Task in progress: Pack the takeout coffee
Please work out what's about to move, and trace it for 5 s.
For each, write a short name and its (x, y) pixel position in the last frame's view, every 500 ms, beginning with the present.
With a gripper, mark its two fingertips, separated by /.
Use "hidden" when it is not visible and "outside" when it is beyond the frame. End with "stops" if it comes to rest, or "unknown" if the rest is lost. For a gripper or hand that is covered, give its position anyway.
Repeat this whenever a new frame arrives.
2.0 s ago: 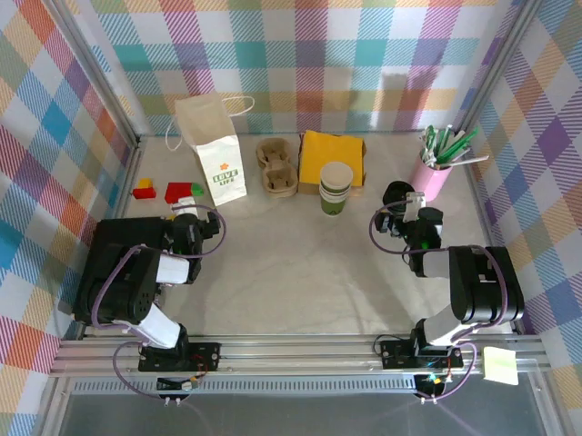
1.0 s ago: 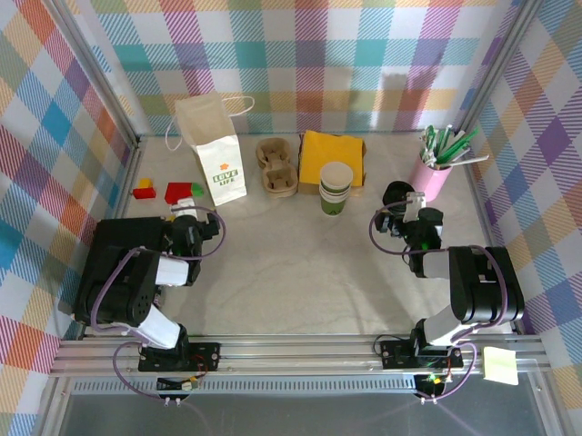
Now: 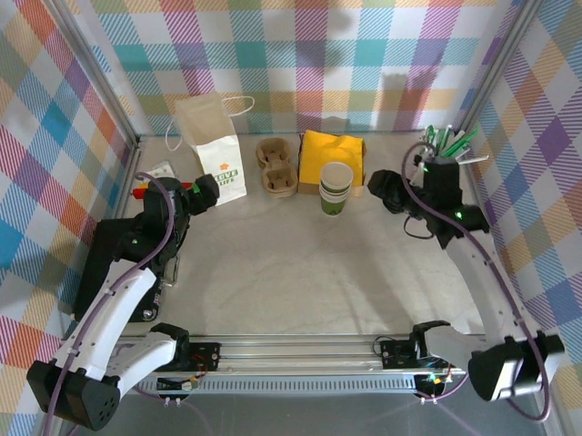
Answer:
green paper cup: (336, 183) (336, 183) (335, 183) (334, 183) (333, 166) (318, 173) (306, 210) (300, 229) (300, 239) stops
robot's left gripper: (174, 193)/(207, 180) (203, 202)/(231, 193) (210, 205)/(237, 198) (211, 206)/(238, 198) (212, 204)/(239, 197) (198, 201)/(227, 193) (190, 205)/(218, 197) (193, 208)/(220, 199) stops
robot's right gripper: (373, 181)/(400, 195) (352, 171)/(378, 183) (343, 168)/(361, 175) (344, 176)/(351, 178) (349, 165)/(350, 165) (341, 158)/(342, 158) (321, 208)/(321, 208) (314, 221)/(315, 221) (314, 230)/(315, 230) (312, 232)/(323, 231) (364, 169)/(379, 170)

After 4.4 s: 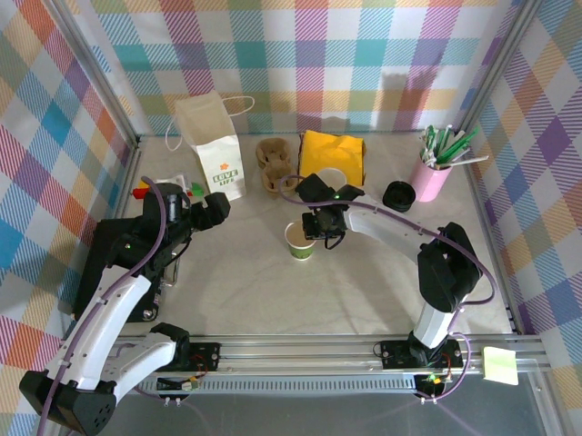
black cup lid: (399, 193) (399, 193) (399, 193) (399, 193) (399, 193) (400, 193) (403, 189) (402, 183) (375, 177) (332, 195) (328, 195)
robot's left gripper: (195, 209)/(222, 200) (195, 209)/(223, 200) (197, 207)/(225, 199) (197, 207)/(225, 198) (197, 207)/(225, 198) (199, 207)/(225, 199) (198, 207)/(225, 198) (200, 207)/(226, 199) (238, 206)/(262, 204) (293, 204)/(317, 210) (310, 205)/(331, 212)
robot's right gripper: (311, 233)/(321, 232) (349, 176)/(363, 176) (380, 174)/(393, 177) (387, 184)/(399, 188) (386, 186)/(398, 190) (386, 187)/(396, 190) (389, 188)/(393, 189) (392, 176)/(395, 177) (359, 167)/(360, 168) (321, 187)/(322, 188) (315, 189)/(316, 191)

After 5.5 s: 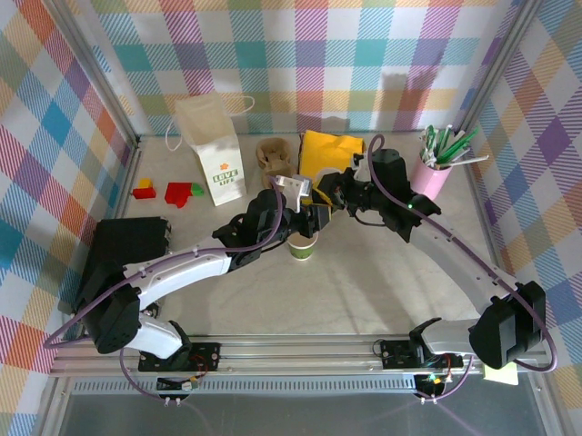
black cup lid: (324, 195) (315, 199) (293, 194) (294, 198) (292, 197) (292, 195) (297, 192) (303, 190) (302, 204) (301, 219) (302, 227)
robot's left gripper: (320, 204)/(329, 207) (311, 205)/(317, 206) (290, 202)/(293, 199) (290, 204)/(292, 200) (290, 204)/(292, 199) (289, 202)/(291, 197) (282, 205)/(289, 193) (236, 193)/(254, 186) (245, 203)/(264, 201) (265, 213)/(278, 210) (273, 221)/(284, 217)
robot's right gripper: (314, 187)/(316, 189) (329, 180)/(338, 186) (324, 217)/(334, 205) (309, 220)/(316, 206) (301, 217)/(307, 205) (301, 209)/(304, 203) (302, 204)/(303, 201) (316, 197)/(317, 196) (320, 201)/(320, 201) (316, 220)/(317, 221) (315, 227)/(315, 228)

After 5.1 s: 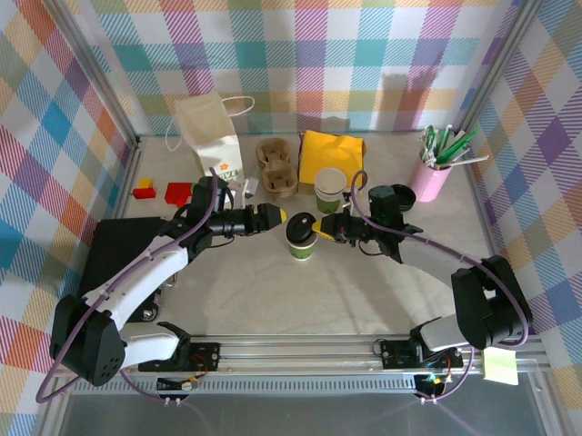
robot's left gripper: (274, 220)/(285, 216) (274, 219)/(284, 216) (274, 220)/(284, 216) (269, 224)/(282, 221) (274, 228)/(290, 225) (282, 228)/(297, 226) (282, 230)/(296, 228) stops
robot's right gripper: (315, 228)/(316, 228) (315, 229)/(317, 232) (315, 229)/(320, 234) (315, 228)/(323, 233) (312, 227)/(323, 231) (312, 228)/(324, 232) (309, 227)/(322, 231) (309, 229)/(322, 233) (310, 232)/(323, 235) stops

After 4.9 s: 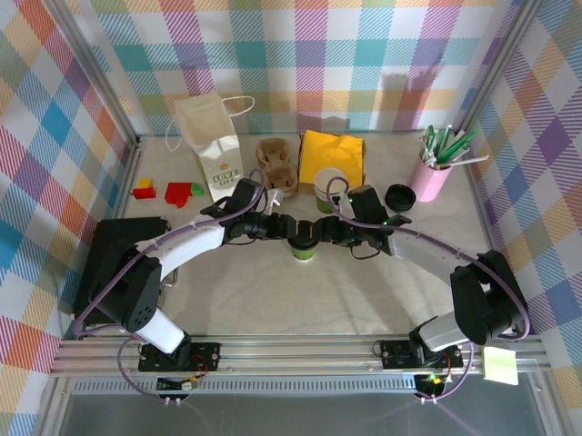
green paper cup: (304, 241) (304, 241) (304, 241) (304, 241) (304, 241) (304, 241) (304, 241) (304, 241) (304, 241) (306, 240) (319, 237)
black cup lid: (304, 235) (304, 235) (304, 235) (304, 235) (304, 235) (304, 235) (304, 235) (304, 235) (304, 235) (306, 234) (319, 230)
robot's left gripper: (284, 231)/(296, 231) (286, 231)/(297, 230) (283, 227)/(296, 227) (247, 202)/(263, 200) (223, 205)/(241, 204) (223, 209)/(241, 207) (224, 211)/(242, 209) stops
robot's right gripper: (313, 234)/(325, 236) (313, 233)/(325, 236) (314, 224)/(329, 226) (304, 224)/(323, 222) (296, 233)/(322, 226) (291, 235)/(319, 226) (291, 238)/(317, 228) (292, 238)/(316, 229) stops

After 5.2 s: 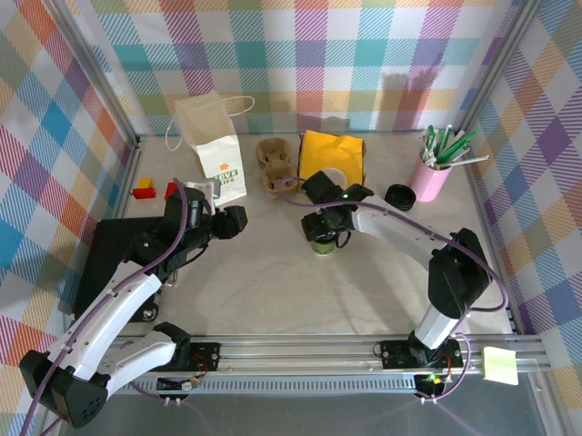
green paper cup: (324, 235) (370, 224) (408, 218) (414, 217) (419, 217) (422, 216) (422, 216) hidden (422, 216) stops
black cup lid: (325, 229) (372, 217) (411, 211) (417, 210) (422, 209) (426, 209) (426, 209) hidden (426, 209) stops
robot's left gripper: (224, 213)/(242, 212) (224, 213)/(242, 212) (224, 212)/(242, 211) (224, 213)/(242, 211) (224, 213)/(242, 211) (223, 211)/(242, 209) (238, 203)/(255, 200) (259, 197)/(276, 193) (260, 191)/(274, 187) (259, 188)/(271, 185) (260, 186)/(269, 183)
robot's right gripper: (313, 231)/(337, 223) (361, 217)/(385, 215) (400, 207)/(425, 210) (414, 202)/(440, 207) (413, 202)/(441, 208) (412, 189)/(440, 197) (378, 182)/(397, 189) (348, 209)/(367, 209) (347, 216)/(366, 215) stops

